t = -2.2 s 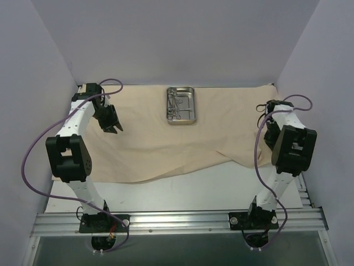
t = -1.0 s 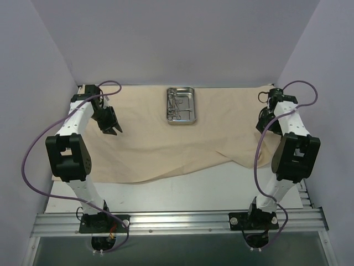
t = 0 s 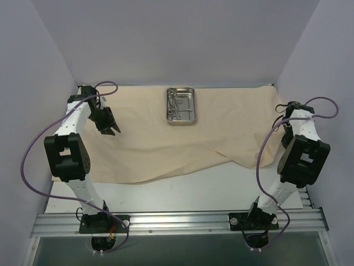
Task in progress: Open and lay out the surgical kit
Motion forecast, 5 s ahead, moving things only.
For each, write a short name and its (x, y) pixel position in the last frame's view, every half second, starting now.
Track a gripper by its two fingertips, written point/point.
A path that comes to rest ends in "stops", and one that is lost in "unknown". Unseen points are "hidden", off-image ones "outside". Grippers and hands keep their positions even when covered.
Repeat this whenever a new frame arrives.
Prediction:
beige cloth wrap: (170, 133) (170, 133) (170, 133) (174, 136) (178, 138) (180, 139) (180, 140) (179, 141) stops
steel ring-handled forceps: (174, 105) (174, 105) (174, 105) (174, 105) (174, 105) (174, 105) (174, 106) (172, 106) (168, 109) stops
steel ring-handled forceps: (176, 109) (176, 109) (176, 109) (176, 109) (176, 109) (176, 109) (175, 109) (174, 110) (169, 112) stops
robot's left gripper: (115, 134)/(120, 131) (115, 134)/(120, 131) (114, 134)/(119, 131) (114, 134)/(118, 131) (112, 135)/(116, 132) (109, 136)/(113, 133) (102, 139)/(102, 139) (99, 154)/(99, 154) (95, 156)/(95, 156) (95, 154)/(96, 154) (84, 137)/(84, 137)
robot's right gripper: (292, 155)/(293, 156) (267, 132)/(288, 137) (266, 140)/(284, 142) (290, 155)/(292, 156) (308, 154)/(310, 155) (291, 139)/(306, 144) (239, 122)/(240, 123) (223, 119)/(225, 120) (221, 121)/(222, 122) (224, 121)/(225, 122) (227, 117)/(229, 118)

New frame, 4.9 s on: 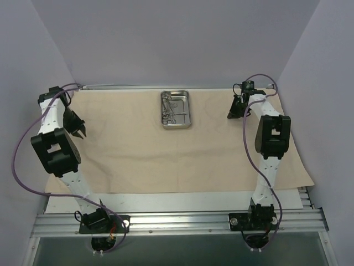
robot's left gripper: (84, 138)/(85, 137) (87, 149)/(87, 149) (89, 130)/(93, 128) (121, 127)/(121, 127) (122, 132)/(122, 132) (118, 132)/(119, 131) (117, 136)/(119, 135) (115, 135)/(118, 133) (115, 139)/(116, 137) (102, 129)/(110, 125) (106, 121)/(116, 115)
robot's right gripper: (228, 117)/(229, 118) (236, 119)/(237, 119) (214, 127)/(215, 128) (199, 159)/(201, 159) (203, 168)/(204, 168) (212, 144)/(214, 144) (225, 161)/(227, 161) (234, 131)/(235, 132) (246, 128)/(247, 129) (231, 113)/(239, 114) (202, 92)/(219, 96)

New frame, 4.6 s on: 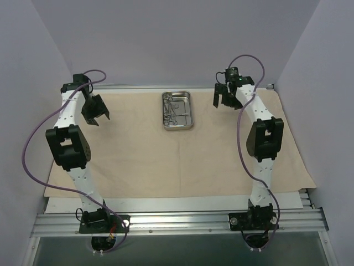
steel instrument tray: (178, 111) (178, 111) (178, 111) (178, 110) (176, 112) (162, 120) (140, 142) (132, 149) (127, 148) (124, 152) (123, 156)
steel ring-handled forceps: (170, 111) (170, 111) (170, 111) (171, 112) (172, 115) (163, 123) (140, 144) (129, 154) (122, 156) (118, 158) (118, 161)
steel ring-handled forceps: (172, 114) (172, 114) (172, 114) (172, 115) (171, 117) (158, 125) (138, 148) (130, 157) (126, 158) (122, 160) (121, 162)
robot's left gripper: (99, 125)/(109, 119) (108, 121)/(118, 115) (112, 129)/(122, 124) (111, 128)/(121, 124) (111, 128)/(121, 124) (113, 128)/(122, 123) (94, 126)/(103, 119) (95, 141)/(103, 135) (98, 147)/(105, 141) (106, 156)/(112, 150) (110, 155)/(116, 149)
robot's right gripper: (218, 107)/(237, 109) (197, 96)/(213, 100) (185, 110)/(195, 111) (187, 113)/(194, 114) (188, 115)/(190, 115) (176, 121)/(178, 121) (152, 137)/(154, 136) (149, 145)/(151, 144) (138, 146)/(139, 145) (136, 148)/(138, 147) (122, 142)/(133, 136)

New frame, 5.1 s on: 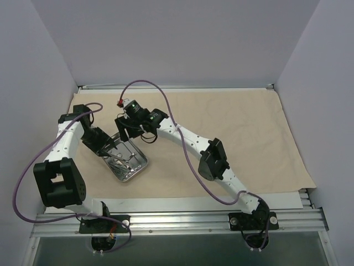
steel ring-handled forceps: (118, 161) (118, 161) (118, 161) (118, 160) (119, 157) (131, 146) (144, 135) (150, 130) (154, 131) (155, 132) (156, 133)
robot's left gripper: (111, 155)/(116, 149) (115, 159)/(120, 153) (117, 160)/(121, 154) (120, 158)/(120, 157) (119, 153)/(120, 153) (125, 150)/(126, 149) (142, 137)/(143, 137) (152, 136)/(152, 136) (154, 136)/(155, 136) (157, 137)/(158, 137) (156, 137)/(159, 136)
robot's right gripper: (122, 139)/(133, 133) (166, 117)/(179, 114) (183, 121)/(195, 119) (183, 122)/(195, 120) (183, 121)/(194, 119) (174, 122)/(186, 120) (157, 129)/(165, 128) (149, 132)/(155, 132) (152, 127)/(158, 127) (151, 124)/(154, 125) (153, 126)/(155, 126)

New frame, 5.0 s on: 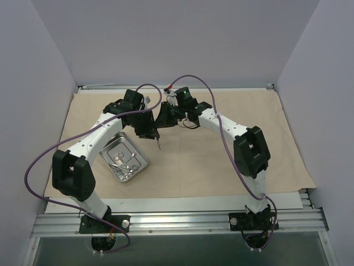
steel ring-handled forceps: (156, 133) (177, 137) (188, 129) (192, 123) (193, 121) (193, 120) (193, 120) (193, 120) (193, 120) (193, 120) hidden
steel ring-handled forceps: (121, 162) (121, 162) (121, 162) (121, 162) (121, 162) (121, 162) (121, 162) (121, 162) (121, 162) (123, 149) (128, 141)
robot's left gripper: (155, 137)/(159, 136) (136, 137)/(143, 134) (125, 145)/(132, 141) (124, 148)/(131, 145) (123, 153)/(130, 149) (121, 154)/(128, 150) (118, 158)/(124, 154) (119, 162)/(124, 159) (122, 161)/(122, 161) (119, 148)/(119, 148) (128, 137)/(128, 137)
robot's right gripper: (153, 126)/(155, 126) (174, 132)/(175, 132) (185, 124)/(187, 125) (190, 117)/(192, 118) (188, 115)/(191, 116) (191, 112)/(200, 115) (204, 104)/(215, 107) (199, 115)/(210, 118) (197, 114)/(208, 115) (172, 121)/(182, 121) (137, 140)/(145, 137)

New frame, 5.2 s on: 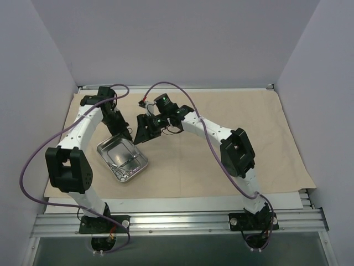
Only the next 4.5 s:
steel ring-handled forceps: (131, 139) (133, 139) (136, 137) (154, 130) (196, 117) (200, 121) (202, 119) stops
robot's left gripper: (131, 138)/(131, 138) (133, 138)/(133, 138) (134, 136)/(134, 136) (126, 134)/(133, 130) (124, 138)/(130, 134) (125, 139)/(131, 136) (125, 140)/(132, 136) (126, 140)/(132, 136) (126, 141)/(132, 137) (124, 144)/(131, 140)
robot's right gripper: (135, 142)/(142, 141) (135, 145)/(139, 144) (135, 144)/(136, 144) (154, 134)/(156, 135) (198, 119)/(200, 119) (200, 124)/(201, 125) (202, 123)/(203, 123) (202, 122)/(203, 123) (202, 122)/(205, 123) (208, 120)/(214, 122)

